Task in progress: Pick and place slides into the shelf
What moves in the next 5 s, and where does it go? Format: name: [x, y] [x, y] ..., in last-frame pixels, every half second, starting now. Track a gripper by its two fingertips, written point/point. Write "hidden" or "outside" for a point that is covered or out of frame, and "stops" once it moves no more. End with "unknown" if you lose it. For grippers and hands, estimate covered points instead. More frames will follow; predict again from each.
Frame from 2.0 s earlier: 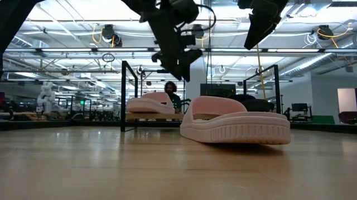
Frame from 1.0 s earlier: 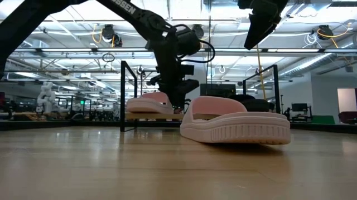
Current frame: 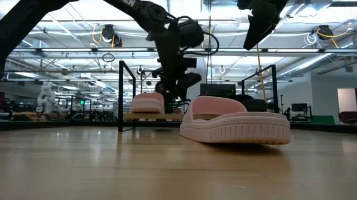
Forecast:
pink slide sandal: [148, 104] [147, 104] [141, 103] [139, 104] [139, 104] [135, 104] [131, 104] [128, 104] [126, 104] stops
wooden shelf with black metal frame: [199, 102] [198, 102] [194, 102] [191, 102] [191, 102] [186, 102] [182, 102] [178, 102] stops
black slide sandal: [213, 104] [212, 104] [208, 104] [206, 104] [206, 104] [201, 104] [197, 104] [194, 104] stops
black slide sandal: [247, 104] [246, 104] [243, 104] [240, 104] [240, 104] [236, 104] [232, 104] [229, 104] stops
robot's left gripper: [177, 99]/[184, 102] [176, 103]/[183, 105] [162, 104]/[166, 109] [163, 104]/[167, 109] [168, 104]/[172, 108] [167, 106]/[171, 110] [159, 110]/[162, 115] [147, 110]/[149, 115] [148, 103]/[151, 107] [134, 97]/[136, 103] [130, 96]/[131, 102]

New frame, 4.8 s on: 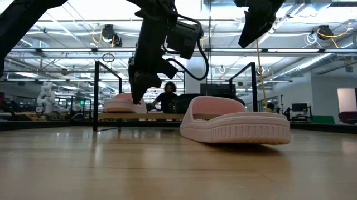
pink slide sandal: [234, 122] [234, 122] [234, 122] [234, 122] [234, 122] [234, 122] [233, 122] [230, 122] [220, 123] stops
robot's left gripper: [132, 98]/[134, 103] [129, 96]/[130, 101] [150, 71]/[154, 75] outside outside outside outside outside outside outside outside
robot's right gripper: [239, 45]/[242, 47] [239, 45]/[242, 47] [238, 44]/[240, 46] [247, 33]/[243, 40] [267, 17]/[244, 35] [243, 95]/[228, 93] [224, 89]/[213, 86] [210, 106]/[206, 96] [208, 104]/[208, 104] [221, 109]/[217, 106] [209, 87]/[200, 83]

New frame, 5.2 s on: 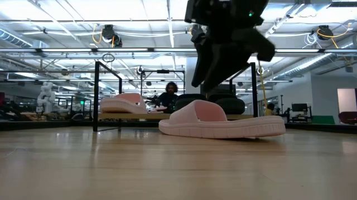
pink slide sandal: [220, 123] [220, 123] [219, 123] [219, 107] [207, 34] [167, 8] [158, 46] [159, 68] [160, 90] [160, 95] [160, 97]
robot's left gripper: outside outside outside outside outside outside outside outside [98, 2]/outside stops
robot's right gripper: [203, 90]/[195, 85] [204, 101]/[196, 95] [197, 122]/[189, 112] [190, 114]/[189, 112] [169, 6]/[169, 6] outside [159, 57]/[159, 57] [164, 79]/[164, 79] [161, 86]/[162, 86] [163, 89]/[163, 88] [160, 96]/[161, 96]

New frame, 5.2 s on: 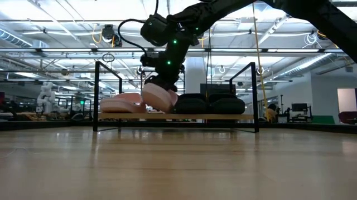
robot's right gripper: [159, 97]/[160, 96] [161, 101]/[164, 97] [164, 100]/[167, 95] [165, 99]/[168, 94] [167, 98]/[170, 93] [170, 100]/[173, 95] [164, 93]/[167, 89] [160, 94]/[164, 89] [154, 71]/[157, 68] [153, 77]/[155, 76] [154, 89]/[155, 88]

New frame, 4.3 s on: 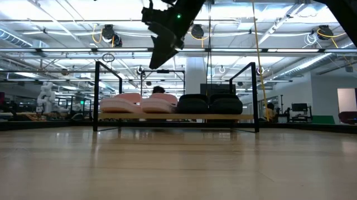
robot's right gripper: [152, 67]/[155, 67] [152, 83]/[154, 82] [156, 91]/[158, 89] [156, 92]/[157, 91] [161, 100]/[163, 99] [162, 104]/[164, 103] [163, 105]/[165, 104] [165, 106]/[166, 105] [164, 106]/[166, 105] [164, 102]/[165, 101] [162, 99]/[163, 99]

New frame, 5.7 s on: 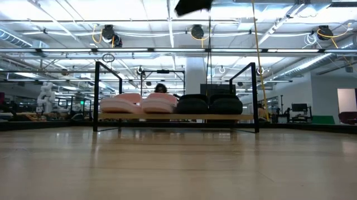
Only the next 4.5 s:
robot's left gripper: outside outside outside outside outside outside outside [58, 23]/[34, 6] [62, 37]/[40, 22] [55, 38]/[29, 23]
robot's right gripper: [174, 13]/[176, 17] outside outside outside outside/[279, 11] outside/[293, 3] [290, 15]/[283, 26] [285, 31]/[279, 41] [281, 51]/[276, 59] [281, 50]/[276, 58]

